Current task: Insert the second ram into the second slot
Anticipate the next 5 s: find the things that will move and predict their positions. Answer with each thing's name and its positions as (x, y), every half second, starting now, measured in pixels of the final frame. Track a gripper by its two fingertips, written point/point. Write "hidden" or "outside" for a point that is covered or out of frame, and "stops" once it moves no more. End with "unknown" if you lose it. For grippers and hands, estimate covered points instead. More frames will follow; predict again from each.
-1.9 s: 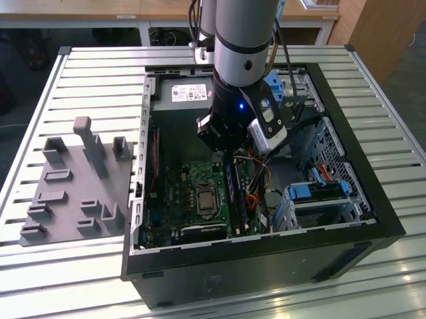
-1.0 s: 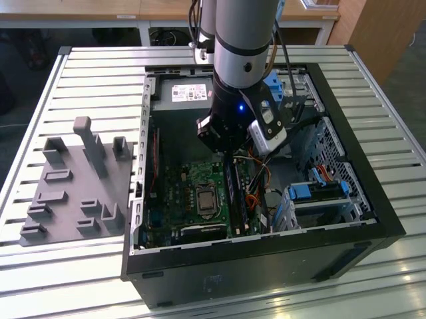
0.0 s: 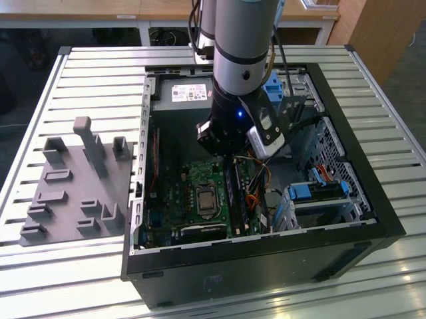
blue RAM stick: (228, 175) (228, 177) (228, 179) (228, 181) (230, 183) (231, 184) (231, 186) (232, 187) (233, 189) stops
black robot gripper: (225, 170)/(230, 170) (225, 172)/(230, 172) (225, 173)/(230, 173) (225, 175)/(230, 175) (227, 177)/(232, 177) (228, 179)/(233, 179) (228, 181)/(233, 181) (229, 183)/(234, 183) (230, 184)/(235, 184) stops

